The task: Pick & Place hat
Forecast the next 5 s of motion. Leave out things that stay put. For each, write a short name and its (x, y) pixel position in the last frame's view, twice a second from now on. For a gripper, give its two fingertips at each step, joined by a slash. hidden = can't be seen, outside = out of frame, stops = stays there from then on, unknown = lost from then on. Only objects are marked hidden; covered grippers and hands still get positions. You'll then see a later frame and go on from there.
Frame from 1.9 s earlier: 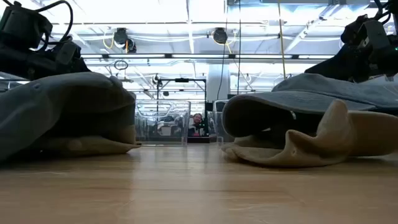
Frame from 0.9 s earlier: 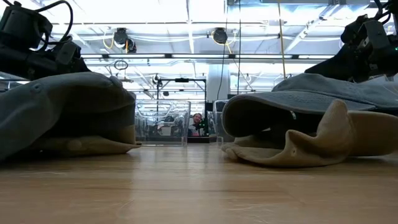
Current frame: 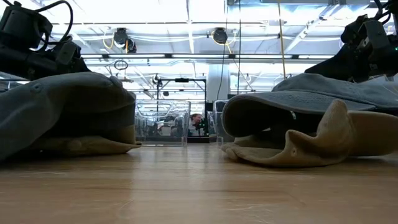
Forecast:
robot's right gripper: (306, 90)/(306, 90) (307, 90)/(307, 90) (304, 44)/(301, 51) outside/(301, 16) outside outside outside outside outside outside (296, 10)/(297, 14)

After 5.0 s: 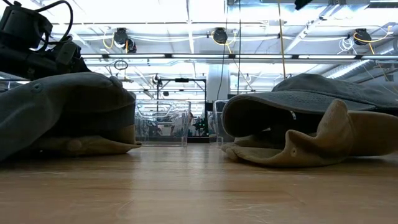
robot's right gripper: (296, 10)/(297, 14) (309, 26)/(307, 32) (305, 46)/(302, 48) (314, 69)/(310, 69) (315, 96)/(310, 94) (326, 120)/(320, 118) (331, 140)/(324, 136) (331, 151)/(324, 148) (326, 148)/(326, 147) (335, 109)/(335, 109) (334, 73)/(334, 73)

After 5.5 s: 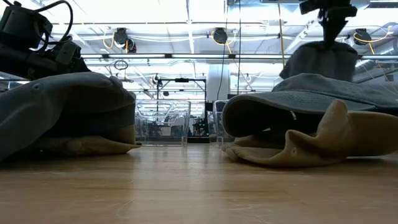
dark gray baseball cap: (320, 73) (307, 53) (282, 49) (251, 54) (239, 67) (232, 81) (231, 99) (231, 109) stops
robot's right gripper: (326, 48)/(326, 48) (314, 27)/(314, 27) (288, 23)/(288, 23) (258, 33)/(258, 33) (244, 46)/(244, 46) (239, 63)/(239, 63) (239, 82)/(239, 82) (235, 96)/(235, 94) (235, 76)/(235, 71) (240, 49)/(244, 43) (257, 28)/(263, 20)

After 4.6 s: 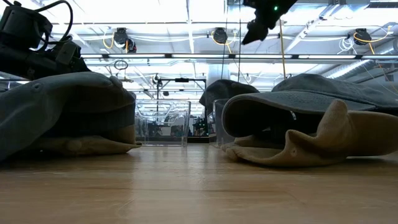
robot's right gripper: (243, 45)/(247, 39) (258, 23)/(265, 14) outside outside outside outside outside outside outside outside/(271, 17) (302, 43)/(317, 60)

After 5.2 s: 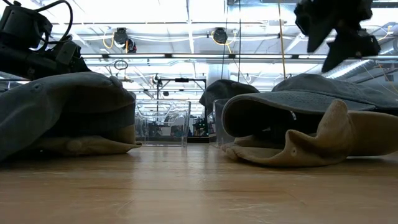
dark gray baseball cap: (314, 107) (314, 107) (314, 107) (313, 107) (311, 105) (310, 99) (312, 84) (319, 39) (298, 28) (278, 18) (277, 15)
robot's right gripper: (311, 59)/(325, 75) (319, 82)/(331, 98) (323, 93)/(331, 113) (319, 91)/(325, 122) (320, 73)/(319, 108) (314, 85)/(314, 87) (301, 30)/(301, 30) outside outside outside outside

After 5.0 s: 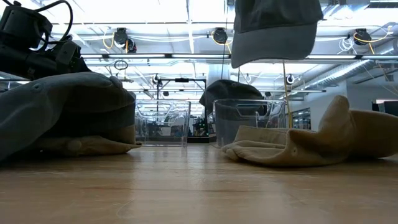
dark gray baseball cap: (277, 15) (254, 35) (244, 57) (237, 76) (234, 90) (233, 101) stops
robot's right gripper: outside outside (248, 23)/(248, 23) (239, 41)/(239, 41) (237, 57)/(237, 57) (237, 76)/(237, 76) (238, 78)/(237, 77) (244, 63)/(238, 59) (246, 49)/(242, 44) (244, 39)/(244, 36) (236, 12)/(240, 22)

